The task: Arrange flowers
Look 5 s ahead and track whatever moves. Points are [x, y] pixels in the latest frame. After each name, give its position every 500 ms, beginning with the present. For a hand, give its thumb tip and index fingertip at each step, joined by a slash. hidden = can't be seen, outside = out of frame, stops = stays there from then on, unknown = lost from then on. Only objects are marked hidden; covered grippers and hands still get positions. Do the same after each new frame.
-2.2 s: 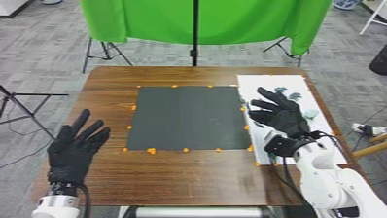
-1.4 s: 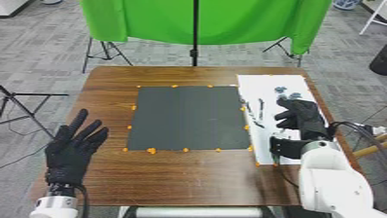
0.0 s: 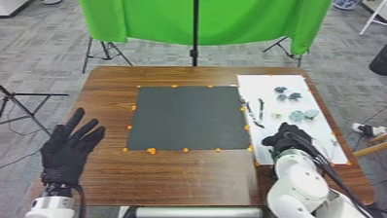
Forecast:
green leafy sprig: hidden hidden hidden [205, 125] [163, 130] [157, 133] stops
left hand: [103, 128]/[102, 133] [102, 128]/[101, 132] [100, 127]/[99, 131] [100, 124]/[99, 128] [105, 112]/[104, 116] [113, 106]/[112, 111] [107, 113]/[105, 118] [97, 124]/[96, 129] [96, 128]/[94, 133] stops
right hand: [262, 143]/[280, 128] [266, 143]/[275, 129] [257, 132]/[262, 122] [202, 112]/[207, 102] [156, 119]/[159, 109] [150, 128]/[156, 117] [151, 121]/[164, 108] [213, 102]/[229, 105] [286, 114]/[300, 119] [315, 139]/[328, 133] [312, 143]/[322, 134]

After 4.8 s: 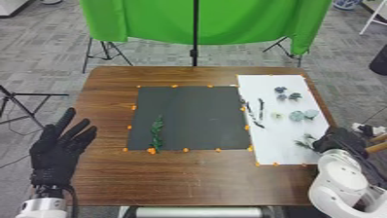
branching sprig with olive buds: [316, 147] [315, 134] [225, 128] [190, 132] [185, 134] stops
dark forked sprig: [253, 113] [253, 113] [253, 113] [253, 113] [253, 113] [253, 113] [253, 113] [253, 113] [253, 113] [253, 113] [239, 119]
left hand: [95, 128]/[94, 133] [94, 128]/[93, 133] [93, 127]/[92, 132] [97, 124]/[95, 129] [100, 121]/[98, 125] [101, 122]/[100, 126] [98, 126]/[97, 130] stops
right hand: [313, 146]/[324, 137] [311, 137]/[320, 130] [223, 125]/[228, 114] [186, 127]/[189, 117] [179, 129]/[183, 119] [180, 121]/[188, 111] [205, 102]/[220, 93] [227, 109]/[239, 101] [249, 117]/[258, 110] [247, 116]/[252, 109] [238, 113]/[243, 104]

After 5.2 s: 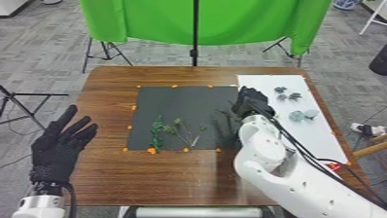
dark forked sprig: [230, 123] [213, 132] [212, 132] [212, 132] [212, 132] [212, 132] hidden [212, 132] stops
small cream flower: [276, 116] [276, 116] [276, 116] [276, 116] hidden hidden hidden hidden hidden hidden [133, 127]
left hand: [96, 126]/[95, 131] [97, 127]/[95, 132] [97, 129]/[95, 133] [96, 129]/[95, 134] [96, 128]/[95, 133] [96, 127]/[94, 132] [93, 125]/[92, 129] [94, 112]/[93, 117] [96, 103]/[94, 108] [96, 106]/[94, 111] [94, 112]/[93, 117]
right hand: [233, 110]/[239, 102] [216, 128]/[222, 119] [216, 129]/[226, 118] [245, 113]/[255, 104] [266, 109]/[272, 102] [258, 115]/[261, 108] [197, 109]/[197, 101] [139, 124]/[136, 112] [134, 130]/[129, 117] [134, 132]/[131, 117] [133, 136]/[132, 119]

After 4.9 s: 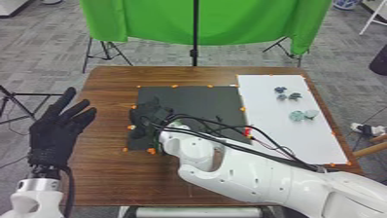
small cream flower: [133, 127] [135, 127] [134, 131] [143, 133] [143, 136] stops
left hand: [95, 110]/[94, 115] [90, 119]/[88, 124] [95, 117]/[94, 122] [102, 114]/[100, 119] [98, 120]/[96, 124] [93, 125]/[92, 130] [95, 128]/[94, 133] [96, 130]/[95, 135] [97, 131]/[96, 136] [100, 129]/[98, 134] [106, 113]/[104, 117]
right hand: [134, 135]/[131, 119] [132, 138]/[134, 120] [132, 140]/[132, 122] [147, 133]/[144, 120] [158, 119]/[157, 106] [169, 104]/[171, 93] [224, 111]/[227, 100] [279, 118]/[284, 108] [275, 119]/[279, 111] [200, 112]/[202, 103] [146, 105]/[142, 94]

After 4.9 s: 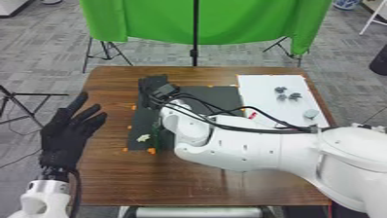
left hand: [106, 114]/[104, 119] [106, 107]/[104, 112] [107, 108]/[105, 113] [107, 112]/[105, 116] [101, 121]/[99, 125] [102, 126]/[101, 131] [101, 133]/[100, 137] stops
right hand: [145, 105]/[141, 94] [148, 107]/[144, 95] [151, 114]/[149, 101] [149, 112]/[149, 99] [134, 98]/[144, 86] [162, 84]/[170, 72] [222, 75]/[228, 65] [295, 104]/[306, 95] [301, 114]/[310, 107] [293, 113]/[300, 106] [223, 99]/[228, 91]

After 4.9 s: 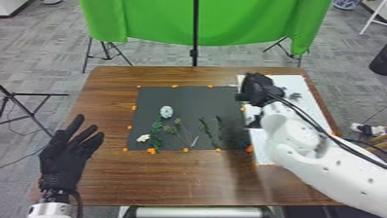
right hand: [236, 97]/[242, 90] [171, 106]/[174, 97] [164, 120]/[162, 109] [166, 119]/[164, 107] [171, 106]/[172, 94] [208, 97]/[209, 86] [263, 100]/[266, 90] [274, 103]/[278, 95] [278, 101]/[283, 93] [277, 102]/[280, 94] [250, 100]/[253, 92]

